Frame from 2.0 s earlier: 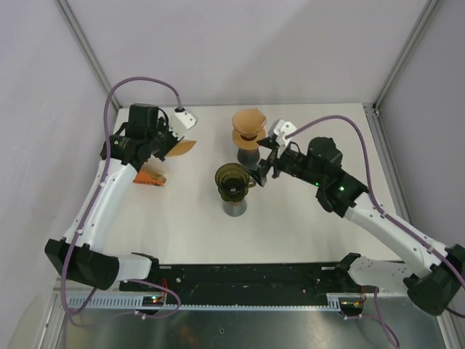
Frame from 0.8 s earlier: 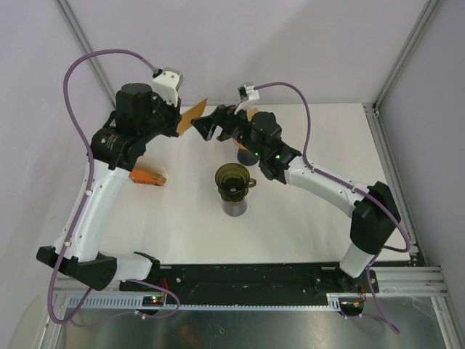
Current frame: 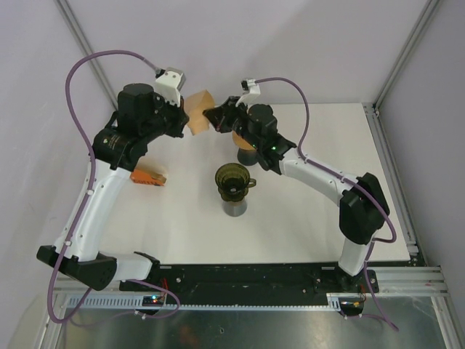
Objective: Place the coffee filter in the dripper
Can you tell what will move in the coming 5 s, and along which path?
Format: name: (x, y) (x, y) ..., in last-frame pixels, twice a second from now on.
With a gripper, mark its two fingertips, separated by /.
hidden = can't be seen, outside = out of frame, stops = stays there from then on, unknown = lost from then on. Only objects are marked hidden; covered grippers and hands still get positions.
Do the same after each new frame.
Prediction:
brown paper coffee filter: (198, 112) (218, 115) (246, 153) (239, 164) (231, 171) (225, 171) (229, 171) (231, 174) (232, 173) stops
robot's left gripper: (188, 117)/(188, 117) (172, 114)/(197, 124) (171, 117)/(196, 127) (175, 124)/(199, 135) (176, 129)/(200, 140) (192, 145)/(211, 155) (207, 157)/(214, 160) (211, 162)/(218, 166) (215, 162)/(220, 165) stops
robot's right gripper: (204, 112)/(204, 112) (221, 115)/(221, 115) (249, 153)/(249, 153) (240, 168)/(240, 168) (235, 170)/(235, 170) (234, 173)/(234, 173) (239, 174)/(239, 174) (242, 177)/(242, 177) (239, 178)/(246, 173) (236, 178)/(247, 169) (240, 174)/(242, 172)

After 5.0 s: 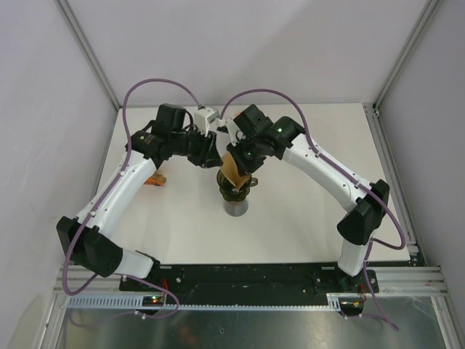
robot's left gripper: (217, 160)/(223, 163) (219, 163)/(223, 166) (222, 167)/(222, 167) (218, 177)/(218, 177) (220, 174)/(220, 174) (220, 174)/(220, 174) (219, 173)/(219, 173) (214, 165)/(218, 167) (209, 160)/(214, 162) (192, 149)/(198, 152) (185, 147)/(191, 149)
robot's right gripper: (240, 174)/(241, 173) (239, 176)/(239, 176) (242, 176)/(243, 176) (239, 159)/(242, 157) (229, 166)/(229, 165) (233, 178)/(233, 178) (235, 187)/(235, 187) (236, 183)/(236, 183) (237, 185)/(237, 185) (233, 185)/(233, 185) (234, 189)/(234, 189)

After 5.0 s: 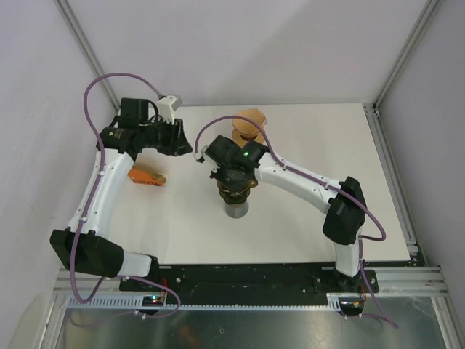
robot's left gripper: (185, 147)/(191, 149) (184, 146)/(190, 148) (184, 146)/(191, 148) (184, 146)/(191, 148) (188, 148)/(197, 151) (195, 153)/(204, 157) (199, 156)/(210, 161) (204, 158)/(215, 164) (214, 154)/(226, 161) (216, 159)/(225, 164) (214, 168)/(222, 173)
robot's right gripper: (234, 189)/(234, 189) (236, 190)/(236, 190) (235, 190)/(235, 190) (234, 182)/(234, 182) (229, 184)/(233, 179) (228, 180)/(235, 171) (227, 179)/(237, 166) (229, 173)/(240, 160) (247, 159)/(260, 152) (241, 170)/(253, 164) (241, 176)/(252, 170)

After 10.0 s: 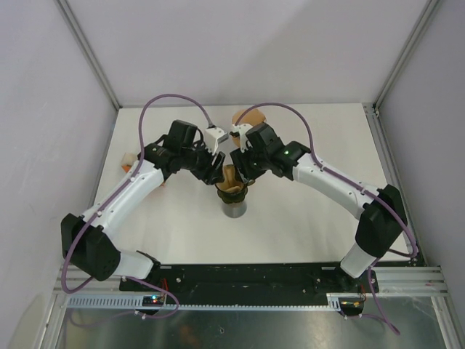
robot's left gripper: (214, 171)/(223, 179) (216, 171)/(225, 179) (215, 169)/(224, 177) (213, 165)/(222, 173) (218, 171)/(222, 174) (221, 171)/(221, 172) (218, 172)/(220, 175) (215, 167)/(222, 173) (213, 162)/(223, 171) (211, 159)/(222, 169) (188, 144)/(204, 154)
robot's right gripper: (237, 177)/(247, 171) (235, 177)/(244, 172) (236, 176)/(245, 171) (239, 175)/(248, 170) (239, 175)/(248, 170) (237, 174)/(247, 168) (238, 169)/(249, 163) (239, 165)/(251, 158) (241, 163)/(252, 157) (249, 156)/(262, 150) (270, 153)/(283, 148)

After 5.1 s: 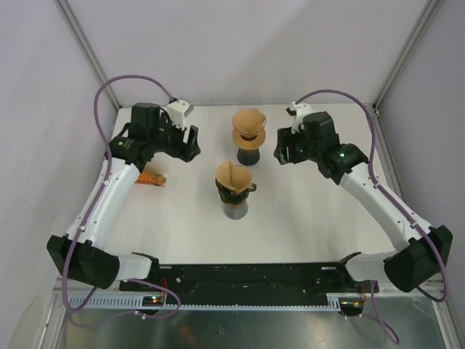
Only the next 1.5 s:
robot's left gripper: (182, 142)/(199, 150) (148, 152)/(170, 154) (139, 165)/(161, 164) (140, 171)/(162, 170)
robot's right gripper: (275, 153)/(289, 149) (309, 157)/(327, 158) (317, 160)/(340, 166) (322, 169)/(344, 176)

